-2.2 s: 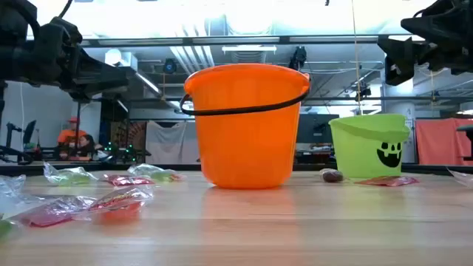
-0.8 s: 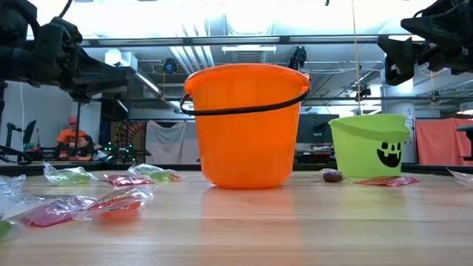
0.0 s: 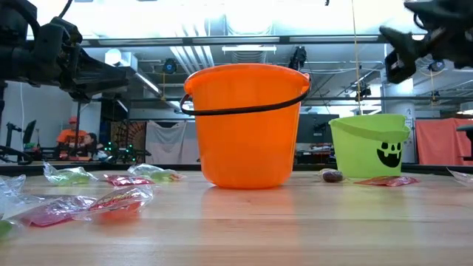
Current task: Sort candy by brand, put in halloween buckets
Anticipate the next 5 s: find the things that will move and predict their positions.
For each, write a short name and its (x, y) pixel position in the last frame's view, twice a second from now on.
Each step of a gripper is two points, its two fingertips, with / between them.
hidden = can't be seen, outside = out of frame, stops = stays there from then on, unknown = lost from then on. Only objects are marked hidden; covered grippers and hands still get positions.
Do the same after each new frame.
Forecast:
red candy in clear wrapper: (464, 178) (464, 178) (464, 178) (464, 178) (464, 178) (464, 178) (459, 172) (421, 124) (382, 77) (357, 45) hidden
robot's left gripper: (128, 83)/(126, 77) (128, 83)/(126, 77) (128, 83)/(126, 77) (129, 75)/(128, 62) (128, 34)/(123, 17) (104, 55)/(102, 44) (127, 51)/(126, 42) (129, 52)/(130, 44) (129, 53)/(130, 45) (133, 65)/(134, 59) (132, 77)/(133, 70)
robot's right gripper: (398, 16)/(378, 38) outside/(359, 23) (379, 16)/(394, 34) (402, 23)/(410, 39) (378, 45)/(384, 59) (453, 55)/(467, 61) (469, 163)/outside (469, 189)/outside (454, 158)/(455, 158) (291, 16)/(291, 17) (250, 24)/(252, 31)

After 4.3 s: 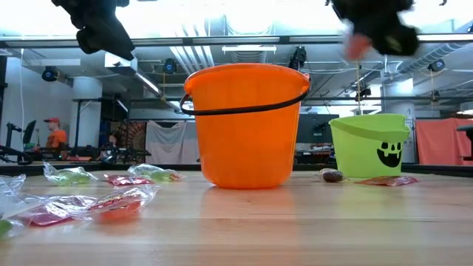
crimson wrapped candy: (128, 180) (128, 180) (128, 180) (128, 180) (128, 180) (130, 179) (150, 136) (176, 82) hidden hidden hidden
green candy in clear wrapper: (69, 176) (69, 176) (69, 176) (69, 176) (69, 176) (69, 176) (55, 176) (37, 177) stops
robot's left gripper: (132, 60)/(133, 53) (132, 74)/(133, 67) (130, 79)/(130, 72) (110, 133)/(115, 130) (114, 168)/(119, 167) (111, 187)/(116, 187) (98, 173)/(98, 173) (153, 78)/(153, 78) (221, 80)/(221, 80) (231, 98)/(232, 98) (215, 80)/(218, 78)
robot's right gripper: (338, 52)/(338, 53) (253, 21)/(254, 23) (248, 17)/(254, 31) (247, 15)/(253, 30) (247, 15)/(254, 30) (247, 15)/(254, 31) (248, 16)/(254, 31) (248, 20)/(255, 34) (266, 23)/(273, 33) (283, 26)/(289, 33) (287, 32)/(295, 43)

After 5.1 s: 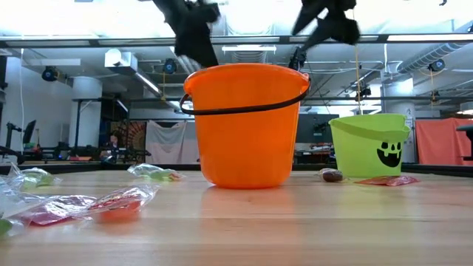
dark brown wrapped candy: (330, 176) (330, 176) (330, 176) (330, 176) (330, 176) (330, 176) (329, 163) (332, 115) (336, 70) hidden hidden
robot's left gripper: (211, 65)/(214, 62) outside outside outside outside outside outside outside (85, 71)/(94, 63) (30, 120)/(50, 112) (30, 149)/(54, 146)
robot's right gripper: (298, 37)/(306, 50) (370, 82)/(364, 89) (344, 137)/(341, 136) (335, 155)/(335, 153) (336, 172)/(337, 168) (338, 175)/(338, 172) (336, 164)/(336, 164) (337, 97)/(337, 97) (357, 67)/(357, 68) (358, 78)/(364, 78) (341, 75)/(352, 77)

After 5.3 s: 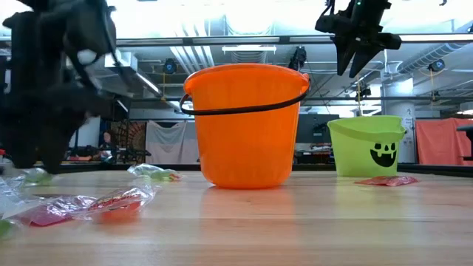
green candy in clear wrapper: (33, 177) (35, 142) hidden (228, 36) hidden hidden hidden hidden hidden hidden hidden
flat red candy packet: (387, 181) (387, 181) (387, 181) (387, 181) (387, 181) (387, 181) (387, 181) (387, 181) (385, 178) (409, 177) (426, 179)
robot's left gripper: (23, 177)/(46, 177) (34, 180)/(37, 181) (177, 8)/(177, 7) (237, 23)/(237, 22) (246, 33)/(249, 19) (218, 11)/outside outside outside outside outside (116, 11)/outside
robot's right gripper: (341, 75)/(351, 76) (342, 75)/(351, 76) (329, 71)/(337, 73) (323, 69)/(330, 70) (324, 66)/(331, 69) (355, 47)/(365, 57) (398, 111)/(407, 113) (389, 165)/(396, 165) (397, 200)/(402, 195) (403, 163)/(403, 163) (411, 81)/(412, 81)

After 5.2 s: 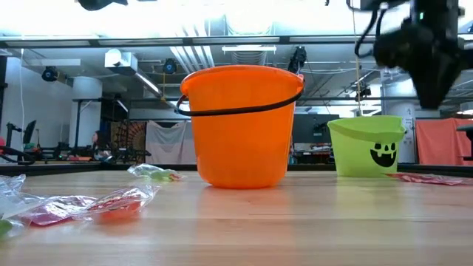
flat red candy packet: (425, 179) (426, 179) (415, 160) (361, 81) (272, 49) hidden hidden hidden hidden hidden hidden
robot's left gripper: (126, 2)/outside outside (114, 15)/(111, 2) (108, 35)/(105, 21) (89, 44)/(80, 26) (5, 103)/(7, 87) (0, 155)/(17, 144) outside outside outside/(0, 127) (193, 1)/outside
robot's right gripper: (429, 109)/(434, 110) (418, 184)/(440, 183) (430, 184)/(432, 184) (340, 61)/(342, 63) (258, 66)/(260, 67) (250, 104)/(255, 106) (250, 93)/(261, 98) (251, 94)/(262, 98) (253, 95)/(263, 99) (257, 96)/(266, 100) (270, 28)/(275, 37)

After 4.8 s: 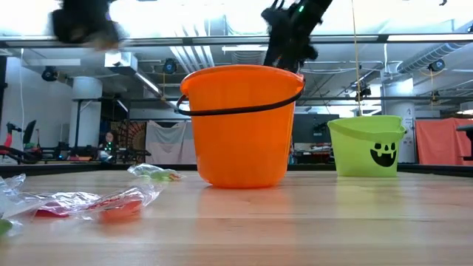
small brown wrapped candy: (104, 41) hidden hidden hidden hidden (281, 10) (336, 75) hidden hidden hidden hidden
robot's left gripper: (124, 46)/(125, 42) outside outside outside outside outside (247, 20)/(249, 2) (239, 29)/(242, 11) (157, 118)/(152, 111) (148, 163)/(144, 163) (143, 171)/(142, 171)
robot's right gripper: (267, 65)/(275, 71) outside outside outside outside outside (353, 84)/(353, 84) (364, 106)/(369, 106) (349, 102)/(364, 103) (344, 101)/(360, 102) (344, 101)/(359, 102)

